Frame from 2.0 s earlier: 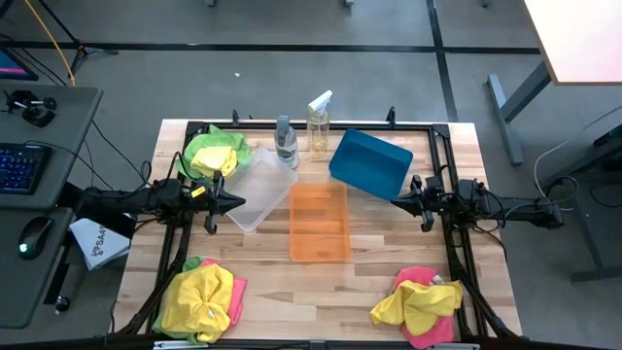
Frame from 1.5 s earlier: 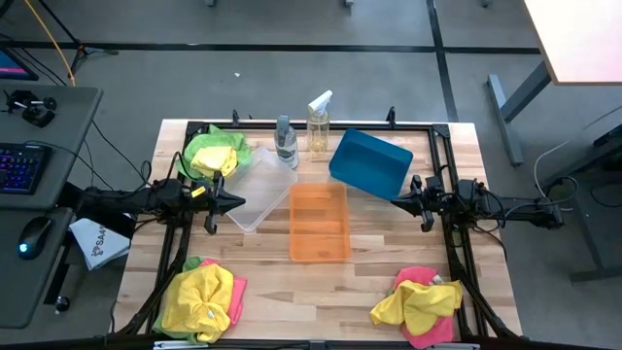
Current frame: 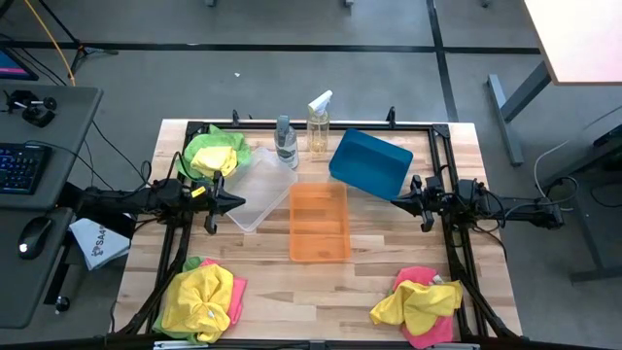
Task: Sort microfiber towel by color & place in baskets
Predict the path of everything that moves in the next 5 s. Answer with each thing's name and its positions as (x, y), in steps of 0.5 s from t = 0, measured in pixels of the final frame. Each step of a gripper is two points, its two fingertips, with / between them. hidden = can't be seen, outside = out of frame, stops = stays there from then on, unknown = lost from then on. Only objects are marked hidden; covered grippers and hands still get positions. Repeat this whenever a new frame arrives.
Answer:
yellow microfiber towel: (418, 304) (418, 304) (418, 304) (418, 304) (418, 304) (405, 289) (357, 212) (373, 143) (379, 156) (385, 169) (376, 167)
robot's right gripper: (391, 201)/(391, 201) (417, 154)/(417, 154) (396, 218)/(394, 214) (420, 293)/(425, 281) (412, 302)/(421, 290) (407, 300)/(408, 299) (378, 188)/(378, 188) (375, 131)/(375, 131) (400, 142)/(400, 142) (402, 153)/(402, 153) (374, 146)/(374, 146)

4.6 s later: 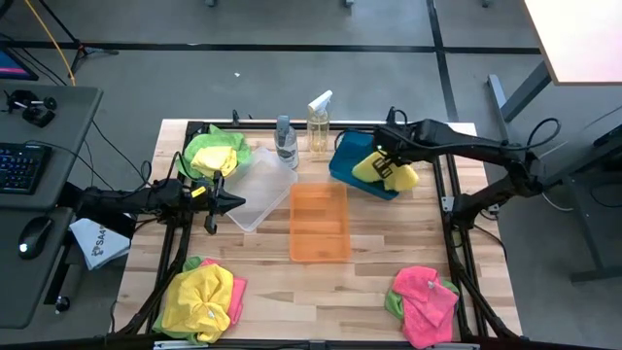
yellow microfiber towel: (386, 171) (373, 166) (368, 165) stops
pink microfiber towel: (426, 305) (426, 305) (426, 305) (426, 305) (426, 305) (426, 305) (426, 305) (426, 305) (378, 272) (319, 231) (321, 218)
robot's right gripper: (395, 154)/(395, 154) (375, 146)/(375, 146) (370, 164)/(382, 155) (384, 197)/(395, 184) (418, 271)/(430, 255) (426, 277)/(436, 264) (424, 276)/(435, 266) (425, 278)/(431, 272) (417, 277)/(417, 277) (345, 222)/(345, 222) (352, 196)/(352, 196)

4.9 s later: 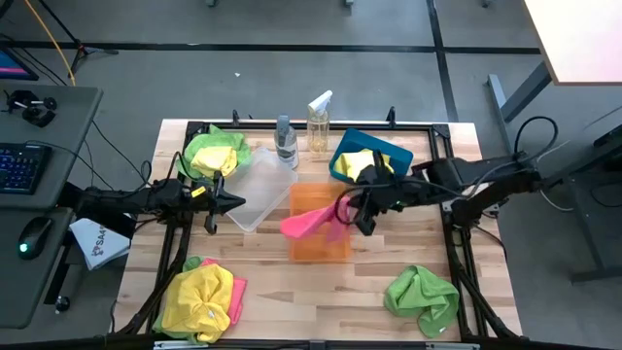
pink microfiber towel: (317, 222) (335, 205) (332, 208) (324, 217) (317, 225) stops
yellow microfiber towel: (198, 302) (198, 302) (198, 302) (198, 302) (198, 302) (198, 302) (198, 302) (198, 302) (198, 302) (198, 302) (223, 281)
robot's left gripper: (245, 202)/(245, 202) (245, 202)/(245, 202) (245, 202)/(245, 202) (245, 202)/(245, 202) (245, 202)/(245, 202) (245, 197)/(245, 197) (231, 177)/(231, 177) (237, 251)/(235, 256) (213, 261)/(216, 269) (211, 271)/(214, 279) (223, 279)/(223, 279)
robot's right gripper: (349, 203)/(349, 203) (349, 186)/(349, 186) (313, 209)/(313, 209) (312, 225)/(312, 225) (318, 229)/(322, 220) (340, 231)/(346, 214) (378, 253)/(390, 240) (375, 247)/(387, 234) (372, 242)/(383, 229) (372, 242)/(384, 228) (377, 243)/(388, 229)

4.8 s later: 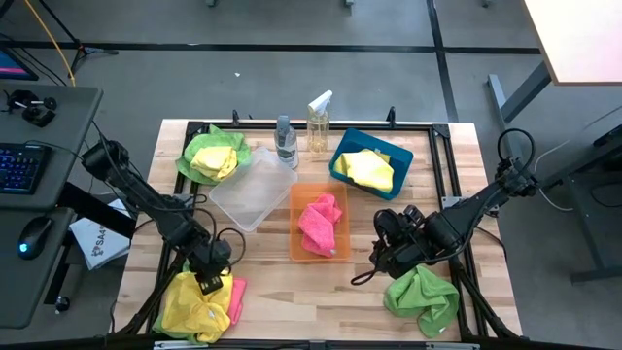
yellow microfiber towel: (198, 302) (261, 248) (324, 194) (387, 140) (381, 150) (376, 161) (372, 167) (372, 167) (372, 167) (371, 163) (370, 161)
robot's left gripper: (208, 279)/(208, 280) (264, 231)/(264, 231) (345, 153)/(345, 153) (382, 112)/(382, 112) (386, 139)/(386, 139) (369, 165)/(369, 165) (369, 160)/(373, 166) (349, 144)/(354, 155) (299, 179)/(299, 180) (284, 201)/(284, 201) (259, 149)/(259, 149)
robot's right gripper: (374, 243)/(385, 229) (382, 218)/(393, 205) (388, 194)/(400, 182) (389, 187)/(402, 175) (389, 187)/(402, 176) (389, 187)/(402, 176) (389, 187)/(402, 175) (394, 174)/(408, 168) (387, 194)/(387, 194) (371, 172)/(371, 172) (369, 173)/(369, 173)

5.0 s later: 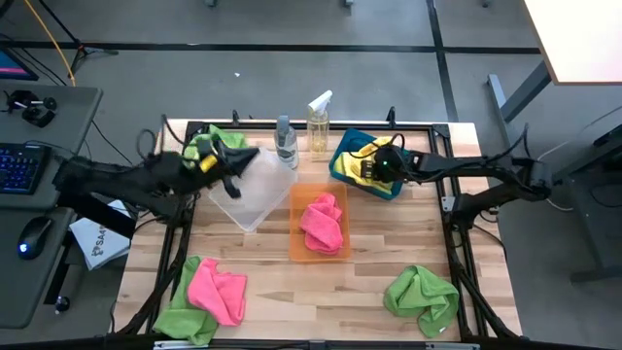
pale yellow microfiber towel: (215, 161) (215, 161) (215, 161) (215, 161) (215, 161) (215, 161) (234, 138) (275, 138) (326, 139) (346, 146) (370, 135)
robot's left gripper: (259, 149)/(259, 149) (248, 148)/(249, 149) (224, 160)/(233, 167) (208, 159)/(219, 165) (207, 162)/(218, 167) (215, 164)/(215, 164) (221, 122)/(221, 122) (259, 114)/(259, 114) (323, 112)/(323, 112) (339, 114)/(340, 115) (282, 116)/(286, 122)
robot's right gripper: (369, 173)/(369, 173) (364, 138)/(364, 138) (362, 132)/(369, 129) (364, 129)/(374, 126) (365, 130)/(375, 127) (365, 130)/(375, 127) (348, 132)/(352, 126) (337, 157)/(338, 143) (327, 153)/(332, 139) (328, 147)/(329, 145) (372, 125)/(372, 125)

